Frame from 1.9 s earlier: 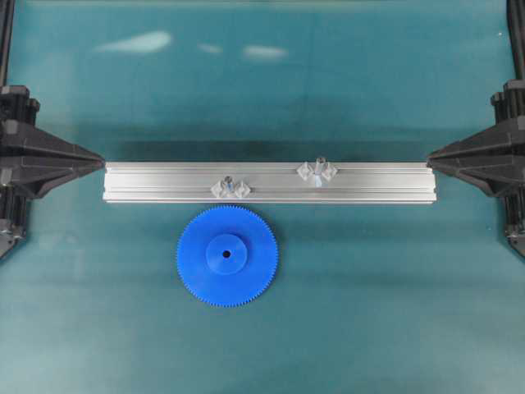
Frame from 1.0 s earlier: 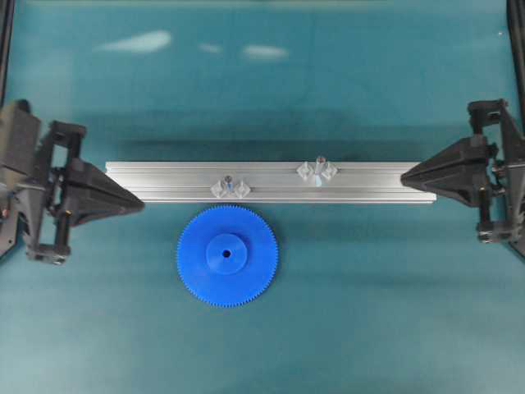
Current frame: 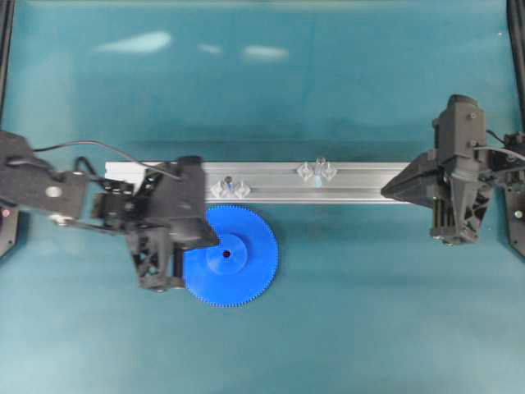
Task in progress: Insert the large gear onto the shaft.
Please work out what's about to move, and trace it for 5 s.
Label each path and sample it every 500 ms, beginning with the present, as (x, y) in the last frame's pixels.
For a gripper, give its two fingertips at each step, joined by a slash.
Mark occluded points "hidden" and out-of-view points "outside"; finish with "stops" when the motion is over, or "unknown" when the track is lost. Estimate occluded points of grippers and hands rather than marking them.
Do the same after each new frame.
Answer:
left gripper: (219, 239)/(219, 244) (225, 242)/(225, 247) (227, 245)/(226, 250) (226, 247)/(225, 253) (225, 245)/(224, 254) (226, 238)/(222, 261) (228, 233)/(222, 269) stops

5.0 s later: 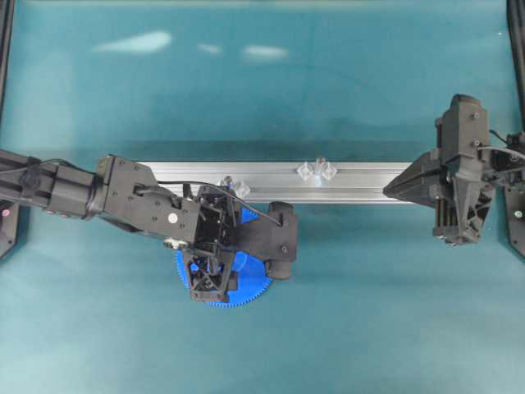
large blue gear: (227, 256) (227, 256) (224, 254) (238, 241) (270, 197) (300, 173) (329, 158) (331, 160) (326, 142) (322, 148) (322, 161)
left gripper: (229, 235)/(224, 273) (229, 235)/(224, 273) (226, 233)/(221, 272) (240, 217)/(235, 259) (273, 171)/(266, 215) (304, 147)/(298, 190) (334, 131)/(328, 173) (335, 135)/(331, 176) (328, 117)/(325, 158) (323, 122)/(321, 163) (325, 136)/(322, 175)
right gripper: (383, 189)/(383, 194) (383, 190)/(383, 195) (383, 190)/(383, 195) (388, 189)/(388, 194) (414, 188)/(414, 193) (445, 187)/(445, 192) (451, 189)/(451, 194) stops

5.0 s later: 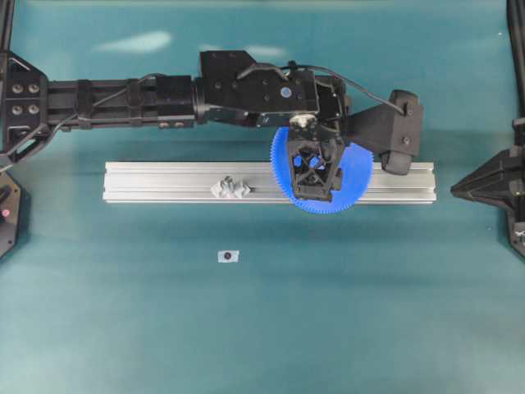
left gripper: (325, 136)/(322, 176) (323, 133)/(320, 173) (323, 130)/(319, 171) (323, 130)/(320, 171) (324, 130)/(321, 171) (325, 128)/(322, 170) (327, 121)/(325, 169) (330, 117)/(328, 167) (330, 117)/(328, 167) (308, 117)/(311, 167) (280, 117)/(287, 167)

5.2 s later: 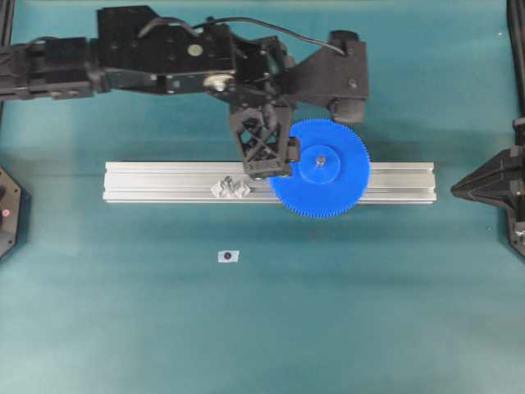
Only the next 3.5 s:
left gripper: (269, 117)/(277, 167) (270, 117)/(281, 165) (284, 117)/(295, 165) (290, 128)/(300, 176) (292, 128)/(302, 176) (294, 129)/(303, 177) stops

